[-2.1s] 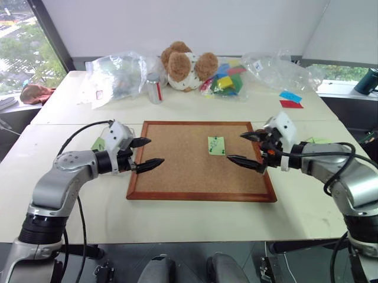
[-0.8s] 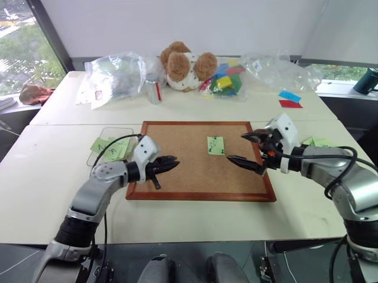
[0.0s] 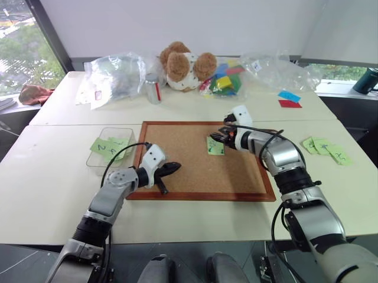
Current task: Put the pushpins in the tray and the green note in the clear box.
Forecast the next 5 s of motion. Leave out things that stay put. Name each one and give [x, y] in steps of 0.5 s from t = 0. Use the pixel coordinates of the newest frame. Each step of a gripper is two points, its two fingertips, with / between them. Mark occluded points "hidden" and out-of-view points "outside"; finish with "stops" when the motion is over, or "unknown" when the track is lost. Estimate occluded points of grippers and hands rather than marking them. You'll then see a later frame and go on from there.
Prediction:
green pushpin: [216, 138] [214, 138] [226, 136] [247, 133] [263, 131] [258, 134] [244, 127] [229, 137] [230, 140] [234, 137] [244, 128]
right gripper: [219, 130]/[210, 136] [215, 134]/[210, 138] [226, 135]/[223, 136] [247, 131]/[245, 133] [265, 129]/[262, 131] [267, 129]/[256, 133] [261, 118]/[242, 125] [247, 125]/[228, 134] [246, 129]/[227, 139] [242, 132]/[227, 140] [247, 125]/[240, 129]

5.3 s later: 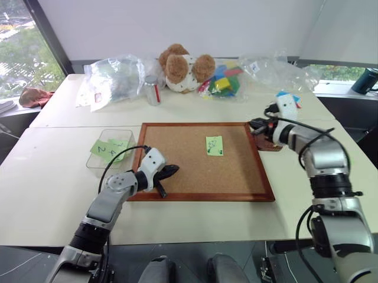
green pushpin: [250, 123] [264, 140] [261, 139] hidden hidden hidden hidden [261, 139] hidden [261, 139] [261, 139]
green pushpin: [222, 152] [222, 152] [222, 152] [222, 152] [222, 152] [222, 152] [222, 152] [224, 148] [238, 134] [268, 137] [268, 140]
right gripper: [250, 121]/[248, 123] [265, 139]/[262, 140] [273, 133]/[256, 139] [240, 132]/[224, 145] [233, 139]/[217, 153] [228, 143]/[218, 153] [225, 147]/[219, 152] [223, 146]/[221, 148] [238, 132]/[236, 133] [270, 134]/[265, 137] [272, 131]/[255, 138]

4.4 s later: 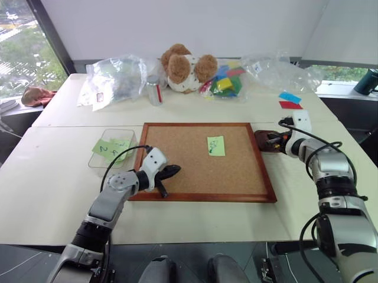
green paper note: [216, 146] [216, 146] [216, 146] [216, 146] [216, 146] [218, 138] [220, 132] [211, 133] [201, 135] [197, 138] [194, 140]
green pushpin: [210, 151] [210, 151] [210, 151] [210, 151] [210, 151] [212, 144] [215, 140] [208, 145] [200, 149] [200, 146] [203, 138]
left gripper: [180, 166]/[181, 168] [180, 166]/[181, 168] [180, 166]/[181, 168] [180, 166]/[181, 168] [179, 167]/[181, 168] [179, 167]/[180, 169] [176, 151]/[185, 157] [197, 136]/[204, 140] [214, 134]/[217, 134] [209, 134]/[212, 135] [201, 134]/[202, 135]
right gripper: [269, 134]/[267, 136] [274, 133]/[258, 139] [265, 124]/[245, 134] [227, 138]/[216, 145] [211, 147]/[206, 151] [212, 143]/[210, 144] [214, 140]/[213, 142] [207, 145]/[206, 147] [200, 148]/[198, 151] [200, 145]/[198, 147] [202, 137]/[201, 139]

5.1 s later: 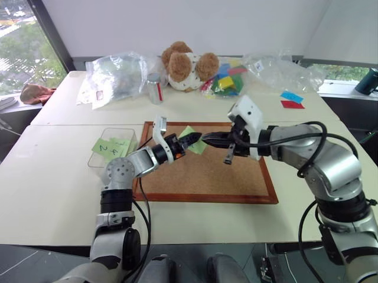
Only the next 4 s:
green paper note: [193, 140] [190, 136] [189, 136] [189, 136] [189, 137] [179, 126] [118, 114] [107, 140] [112, 150]
green pushpin: [203, 138] [255, 120] [263, 129] [264, 136] [264, 136] hidden hidden hidden hidden
left gripper: [200, 133]/[202, 134] [196, 129]/[198, 130] [196, 128]/[197, 129] [196, 129]/[198, 130] [196, 130]/[197, 131] [186, 117]/[187, 118] [122, 107]/[125, 109] [93, 123]/[112, 124] [103, 115]/[127, 119]
right gripper: [202, 137]/[201, 139] [255, 117]/[253, 120] [263, 127]/[261, 130] [267, 132]/[261, 135] [273, 122]/[256, 128] [253, 116]/[237, 132] [228, 121]/[217, 144] [223, 124]/[213, 149] [228, 126]/[218, 150]

